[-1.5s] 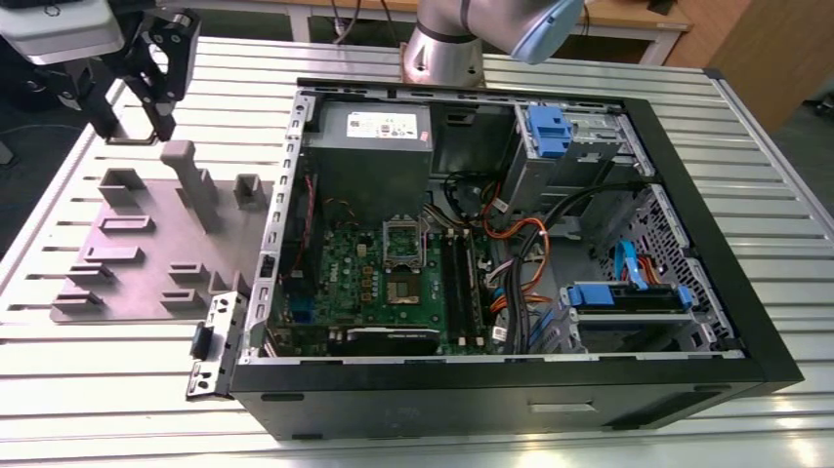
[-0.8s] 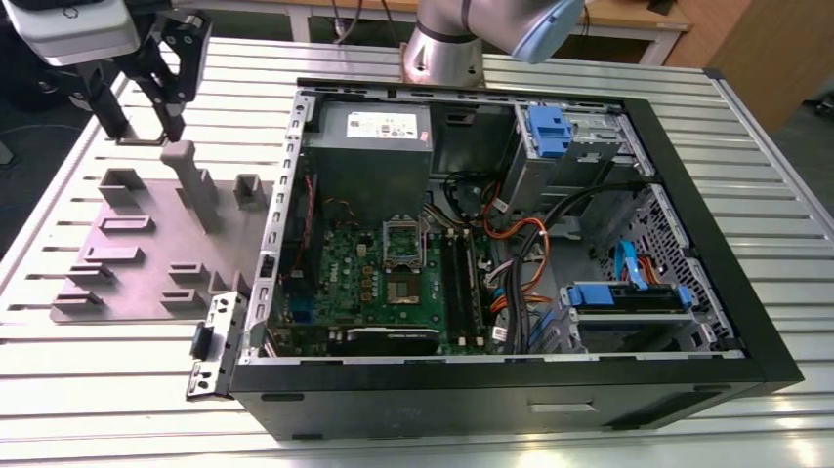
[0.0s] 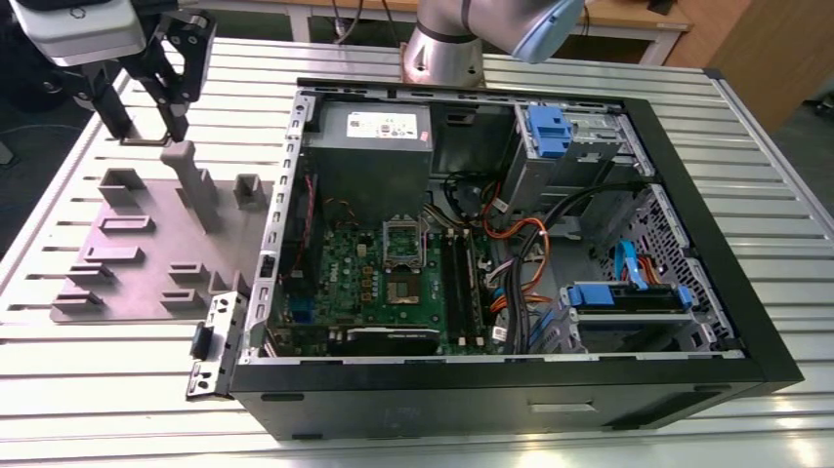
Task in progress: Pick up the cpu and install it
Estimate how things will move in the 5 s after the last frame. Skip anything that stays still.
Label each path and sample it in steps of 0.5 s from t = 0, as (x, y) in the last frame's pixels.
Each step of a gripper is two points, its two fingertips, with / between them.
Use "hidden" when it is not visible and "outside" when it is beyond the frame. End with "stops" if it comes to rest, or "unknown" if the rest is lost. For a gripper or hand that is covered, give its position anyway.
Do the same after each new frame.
square silver CPU chip: (149, 130) (153, 131) (157, 131) (160, 133) (164, 136) (167, 139) (168, 139) (173, 139) (186, 140) (208, 141) (233, 143)
gripper: (181, 142)/(131, 140) (181, 142)/(132, 140) (188, 142)/(138, 140) (198, 144)/(149, 142) (198, 151)/(148, 148) (200, 151)/(150, 149) (200, 151)/(150, 149) (201, 152)/(151, 149) (213, 152)/(163, 149) (235, 152)/(186, 150) (262, 153)/(213, 150)

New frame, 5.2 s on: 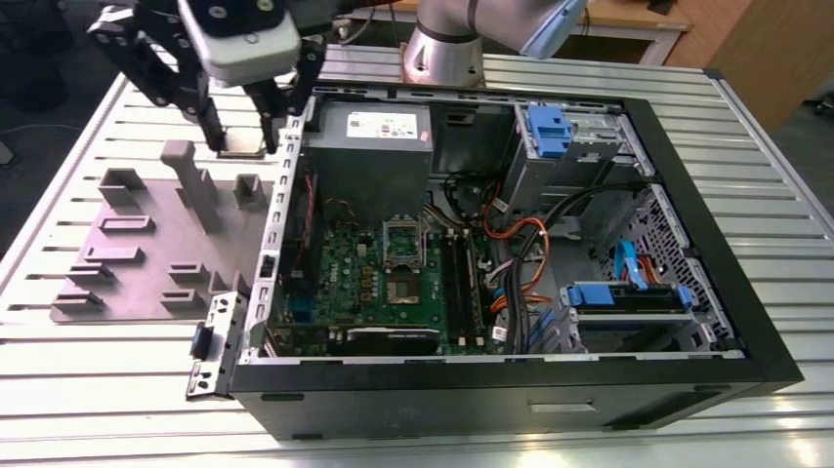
square silver CPU chip: (242, 143) (272, 144) (301, 145) (330, 147) (359, 148) (386, 150) (414, 152) (425, 153) (436, 153) stops
gripper: (273, 153)/(225, 151) (302, 154)/(255, 152) (331, 155)/(284, 153) (358, 157)/(312, 154) (385, 158)/(340, 156) (413, 159)/(368, 157) (439, 161)/(395, 158) (458, 162)/(414, 159) stops

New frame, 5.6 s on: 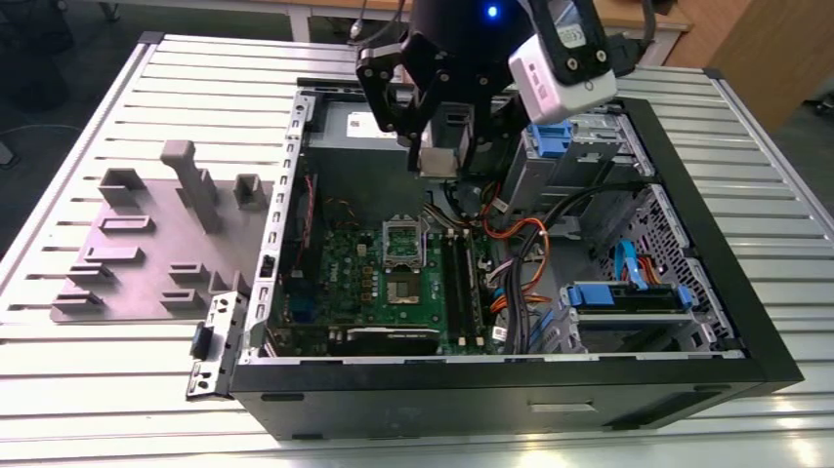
square silver CPU chip: (438, 162) (437, 165) (437, 168) (436, 171) (435, 174) (435, 175) (435, 176) (435, 178) (434, 183) (433, 190) (432, 196)
gripper: (461, 168)/(418, 166) (460, 177)/(417, 175) (459, 183)/(416, 181) (459, 183)/(416, 181) (459, 183)/(416, 182) (459, 183)/(416, 182) (459, 183)/(416, 182) (459, 184)/(416, 182) (457, 190)/(416, 189) (456, 196)/(415, 195) (455, 203)/(415, 202)

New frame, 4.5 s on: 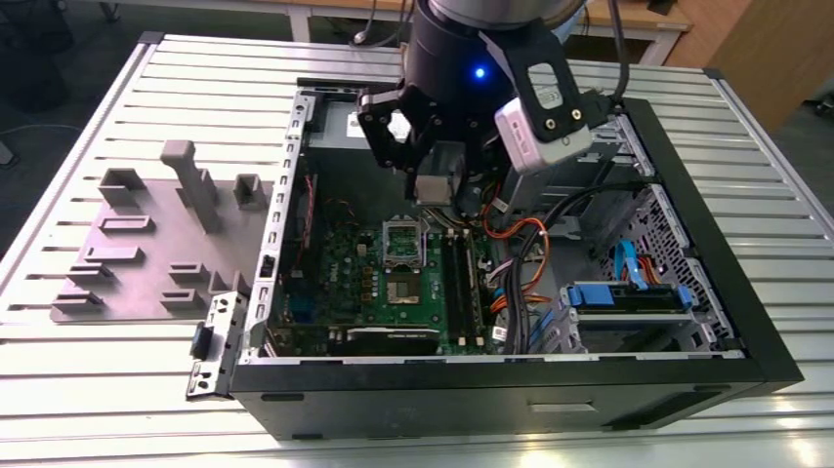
square silver CPU chip: (433, 190) (432, 196) (431, 202) (430, 208) (430, 209) (429, 209) (429, 210) (429, 210) (428, 214) (427, 220) (426, 226)
gripper: (456, 196)/(415, 195) (455, 203)/(415, 202) (453, 209)/(414, 208) (452, 215)/(414, 214) (452, 217)/(413, 216) (452, 217)/(413, 216) (452, 218)/(413, 218) (452, 218)/(413, 218) (451, 219)/(413, 218) (450, 226)/(412, 225) (448, 231)/(412, 232)

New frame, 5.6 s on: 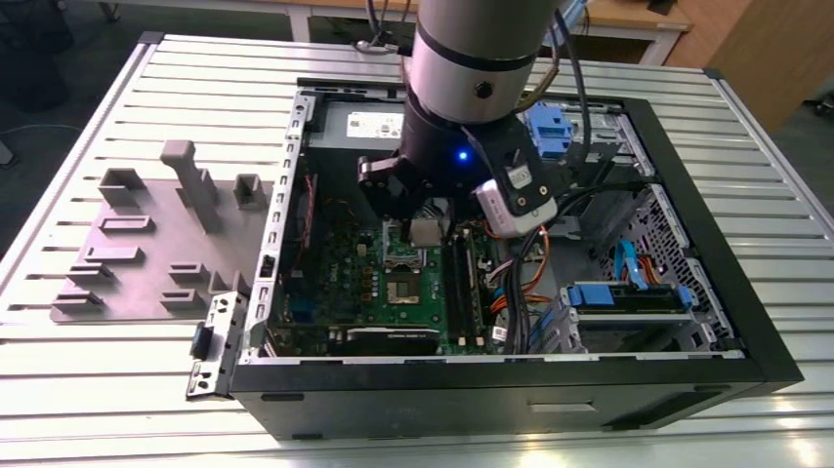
square silver CPU chip: (425, 233) (423, 236) (420, 240) (418, 243) (416, 247) (416, 254) (415, 261) (413, 265) (412, 269) (410, 274) (409, 276)
gripper: (447, 237)/(411, 238) (447, 243)/(411, 242) (446, 246)/(410, 246) (442, 247)/(407, 246) (438, 252)/(403, 251) (437, 256)/(403, 256) (437, 266)/(403, 265) (436, 270)/(403, 269) (435, 274)/(402, 273) (433, 278)/(401, 278) (432, 280)/(399, 280)

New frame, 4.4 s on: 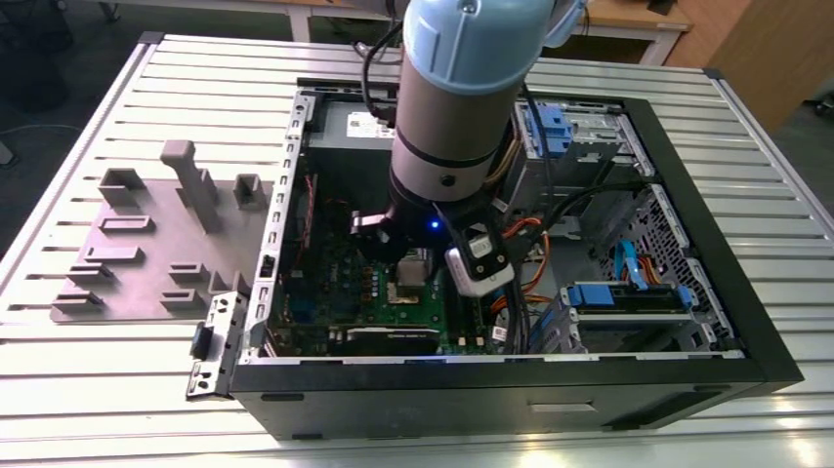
square silver CPU chip: (410, 273) (409, 276) (408, 278) (406, 281) (405, 284) stops
gripper: (434, 278)/(401, 277) (432, 280)/(399, 280) (431, 282)/(399, 281) (427, 286)/(395, 285) (426, 288)/(395, 287) stops

